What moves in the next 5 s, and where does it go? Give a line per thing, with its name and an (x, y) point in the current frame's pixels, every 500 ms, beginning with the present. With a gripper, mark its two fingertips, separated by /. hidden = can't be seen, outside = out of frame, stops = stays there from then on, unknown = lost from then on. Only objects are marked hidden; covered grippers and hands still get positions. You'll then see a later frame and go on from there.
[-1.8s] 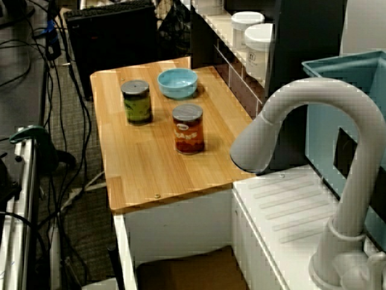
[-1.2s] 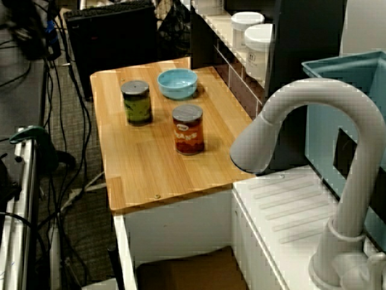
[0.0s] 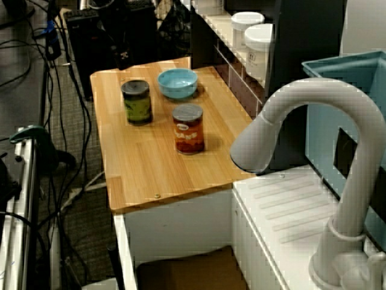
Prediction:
green can: (137, 103) (138, 104) (142, 109) (148, 114) (148, 114) (148, 114) (148, 114) (147, 116) (144, 123) (141, 132) (138, 139)
black robot gripper: (124, 68)/(125, 53) (128, 80)/(127, 63) (122, 92)/(121, 72) (121, 103)/(121, 80) (116, 95)/(121, 75) (116, 88)/(131, 73) (116, 82)/(142, 71) (124, 96)/(149, 87) (117, 115)/(145, 104) (115, 119)/(142, 110) (106, 120)/(131, 111)

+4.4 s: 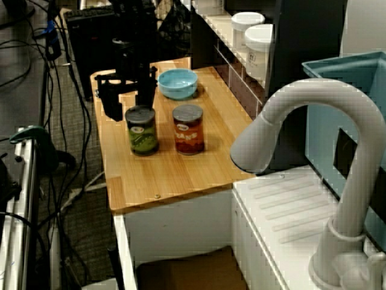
green can: (142, 130) (138, 138) (138, 141) stops
black robot gripper: (116, 119)/(144, 109) (107, 120)/(133, 111) (105, 121)/(129, 110) (97, 116)/(120, 103) (93, 126)/(115, 109) (96, 134)/(112, 109) (106, 133)/(118, 108) (115, 133)/(125, 108) (111, 128)/(125, 105) (103, 124)/(122, 103) (107, 129)/(129, 108)

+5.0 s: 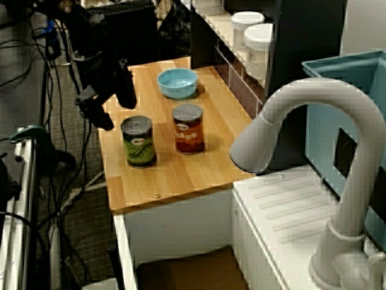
green can: (139, 141) (142, 142) (145, 150) (146, 153) (147, 153) (147, 153) (147, 153) (152, 160) (163, 167) (147, 165) (144, 164)
black robot gripper: (107, 129)/(129, 108) (119, 137)/(140, 116) (122, 145)/(144, 123) (131, 146)/(151, 123) (119, 136)/(139, 114) (109, 135)/(128, 114) (113, 150)/(132, 127) (118, 165)/(137, 141) (124, 176)/(143, 152) (115, 157)/(134, 135) (93, 121)/(112, 103)

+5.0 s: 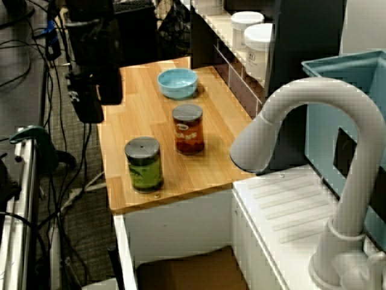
green can: (144, 164) (144, 164) (144, 164) (149, 165) (160, 184) hidden hidden hidden hidden hidden hidden
black robot gripper: (93, 121)/(112, 103) (92, 135)/(110, 112) (111, 152)/(127, 127) (124, 167)/(140, 141) (133, 179)/(151, 154) (135, 178)/(151, 153) (133, 156)/(146, 129) (151, 137)/(159, 109) (177, 131)/(182, 102) (196, 127)/(201, 99) (208, 125)/(213, 99)

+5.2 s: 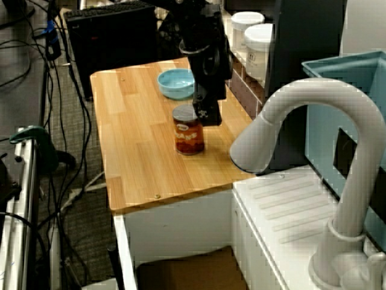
red-orange can: (188, 129) (188, 129) (186, 128) (172, 130) (157, 127) (157, 127) (157, 127) (157, 127) (157, 127) (157, 127) (158, 130)
black robot gripper: (212, 124)/(218, 98) (213, 124)/(218, 98) (201, 132)/(206, 107) (185, 133)/(191, 108) (165, 122)/(171, 98) (149, 110)/(163, 89) (133, 97)/(154, 80) (128, 92)/(154, 78) (133, 99)/(160, 86) (135, 110)/(161, 97) (138, 124)/(164, 110)

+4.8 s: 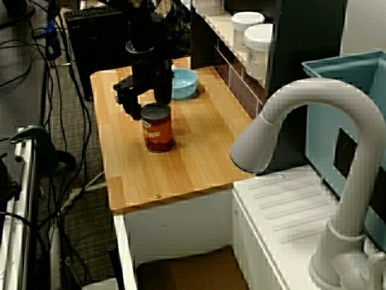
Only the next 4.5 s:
red-orange can: (157, 127) (160, 135) (162, 141) (161, 144) (161, 147) (161, 149) (161, 149) (161, 150) (163, 159) (173, 171)
black robot gripper: (137, 118)/(163, 105) (138, 133)/(166, 118) (138, 138)/(165, 122) (134, 131)/(159, 114) (129, 124)/(152, 106) (124, 117)/(136, 96) (136, 117)/(122, 95) (146, 123)/(129, 102) (146, 140)/(130, 118) (151, 152)/(133, 130)

